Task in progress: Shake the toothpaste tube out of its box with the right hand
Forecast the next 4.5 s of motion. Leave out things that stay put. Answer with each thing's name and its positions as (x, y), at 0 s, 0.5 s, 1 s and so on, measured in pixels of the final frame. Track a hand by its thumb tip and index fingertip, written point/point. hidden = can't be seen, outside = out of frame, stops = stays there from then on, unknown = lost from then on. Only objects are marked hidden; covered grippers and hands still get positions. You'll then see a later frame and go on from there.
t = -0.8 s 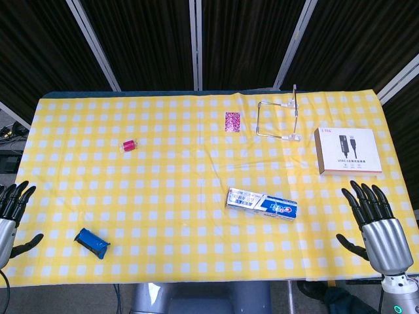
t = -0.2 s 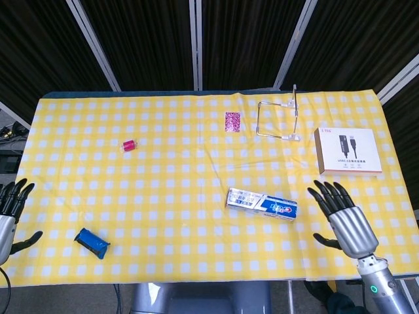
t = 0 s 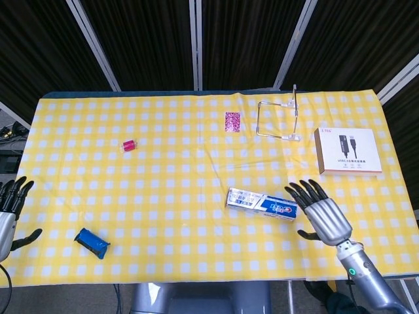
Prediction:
blue and white toothpaste box: (262, 203) (262, 203) (261, 203) (258, 194) (259, 179) (265, 157) (273, 147) (283, 160) (273, 190) (264, 212)
toothpaste tube: hidden hidden hidden hidden hidden hidden (222, 164) (218, 163) (228, 151) (231, 148)
right robot hand: (298, 231)/(285, 187) (276, 225)/(262, 189) (275, 215)/(266, 191) (273, 206)/(263, 183) (275, 189)/(261, 171) (284, 166)/(265, 153) (293, 156)/(276, 142) (301, 169)/(282, 154) (289, 200)/(275, 179) (294, 219)/(278, 182)

